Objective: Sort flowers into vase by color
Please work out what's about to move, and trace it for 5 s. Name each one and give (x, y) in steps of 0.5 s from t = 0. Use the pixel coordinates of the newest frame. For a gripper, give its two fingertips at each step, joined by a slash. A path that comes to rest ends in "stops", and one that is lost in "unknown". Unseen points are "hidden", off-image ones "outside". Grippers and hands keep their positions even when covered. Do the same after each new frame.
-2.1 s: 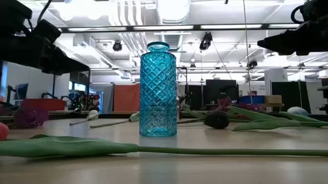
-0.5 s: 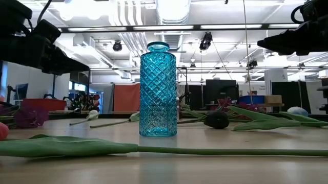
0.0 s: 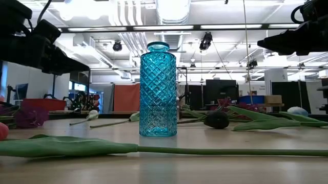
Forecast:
black tulip: (268, 121) (268, 121) (268, 121) (268, 121) (268, 121) (262, 112) (254, 100) hidden hidden (171, 17) (171, 20)
robot's left gripper: (88, 70)/(88, 70) (91, 32)/(91, 32) (95, 36)/(95, 36) (101, 35)/(101, 35) (104, 28)/(104, 28) (101, 20)/(101, 20) (106, 36)/(106, 36) (107, 42)/(107, 42) (92, 57)/(92, 57) (94, 59)/(94, 59) (95, 60)/(95, 60)
robot's right gripper: (264, 46)/(258, 47) (266, 22)/(259, 37) (264, 45)/(262, 59) (287, 72)/(286, 80) (283, 114)/(280, 112) (277, 133)/(277, 132) (227, 52)/(227, 52) outside outside outside outside

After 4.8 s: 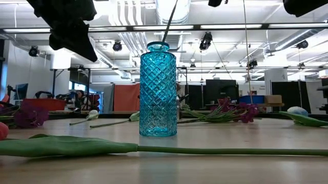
black tulip: (171, 18) (171, 22) (170, 27) stops
purple flower sprig: (22, 117) (22, 117) (22, 117) (22, 117) (22, 117) (22, 117) (28, 110) (56, 45) hidden hidden hidden
robot's left gripper: (95, 60)/(95, 60) (96, 60)/(96, 60) (94, 61)/(95, 60) (48, 76)/(52, 72) outside outside outside (64, 37)/(64, 37) outside (143, 5)/(143, 5) (152, 32)/(152, 32)
robot's right gripper: outside outside outside outside/(209, 16) outside/(209, 18) outside/(210, 14) outside/(214, 10) outside/(218, 13) stops

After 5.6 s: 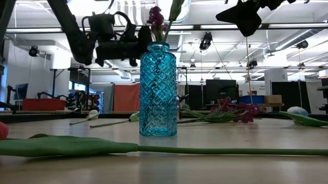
purple flower sprig: (157, 37) (158, 41) (157, 48) (155, 56) (153, 61) stops
white tulip: (306, 117) (306, 117) (306, 117) (306, 117) (306, 117) (306, 117) (306, 117) (307, 117) (288, 92) (230, 35) (190, 20)
robot's left gripper: (162, 47)/(162, 47) (163, 51)/(164, 50) (164, 57)/(164, 56) (163, 67)/(166, 63) (142, 74)/(146, 71) (113, 70)/(117, 63) (107, 55)/(109, 43) (114, 50)/(117, 37) (118, 62)/(123, 52) (114, 78)/(120, 67) (111, 81)/(117, 71)
robot's right gripper: outside/(218, 16) outside/(218, 16) outside/(218, 17) outside/(219, 20) (244, 32)/(243, 56) (298, 91)/(311, 95) (320, 119)/outside outside (296, 86)/(296, 87) (211, 17)/(211, 18) (186, 9)/(187, 9)

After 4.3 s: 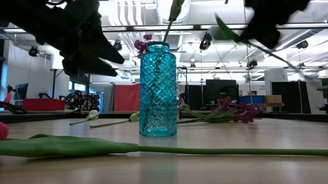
white tulip: (249, 44) (202, 23) (183, 25) (179, 32) (176, 45) (180, 56) (186, 60) (189, 62) stops
robot's left gripper: (116, 73)/(122, 62) (112, 80)/(118, 69) (109, 83)/(115, 74) (106, 86)/(112, 79) (105, 86)/(112, 78) (104, 76)/(110, 67) (98, 75)/(107, 69) (79, 94)/(89, 94) (78, 97)/(87, 98) (76, 107)/(88, 111) (81, 118)/(90, 122)
robot's right gripper: (234, 37)/(234, 37) (192, 5)/(192, 6) (182, 20)/(182, 20) (178, 29)/(178, 29) (175, 32)/(178, 36) (179, 40)/(185, 47) (200, 48)/(207, 58) (206, 53)/(213, 64) (222, 69)/(231, 78) stops

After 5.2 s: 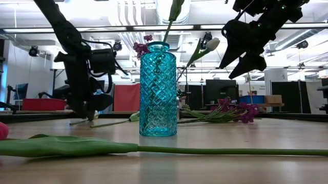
white tulip: (88, 118) (81, 119) (88, 88) (83, 103) (78, 117) (78, 121) (85, 84) (94, 19) (131, 16) (146, 14) (144, 14)
robot's left gripper: (82, 119)/(88, 122) (84, 118)/(84, 118) (93, 88)/(93, 88) (57, 105)/(58, 105) (69, 120)/(74, 121) (77, 126)/(79, 127) (98, 80)/(98, 80) outside outside outside outside
robot's right gripper: (222, 67)/(230, 77) (223, 65)/(231, 75) (225, 63)/(231, 74) (225, 63)/(231, 73) (225, 63)/(231, 73) (225, 63)/(231, 73) (226, 61)/(231, 71) outside outside outside outside

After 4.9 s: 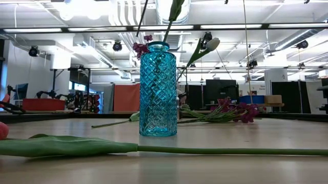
white tulip: (143, 14) (149, 16) (160, 16) (179, 25) (178, 33) (176, 42) (174, 50) (180, 57) (182, 59) stops
robot's left gripper: outside outside outside (111, 29)/(114, 23) (105, 46)/(108, 43) (104, 48)/(108, 45) (105, 47)/(109, 44) (105, 49)/(109, 45) (109, 63)/(114, 57) (125, 60)/(131, 52) (138, 33)/(143, 24)
robot's right gripper: outside outside outside (176, 16)/(176, 16) (171, 25)/(171, 26) (169, 33)/(169, 33) (171, 36)/(174, 40) (177, 26)/(184, 34) (178, 8)/(182, 19) outside/(184, 13) outside/(179, 3)

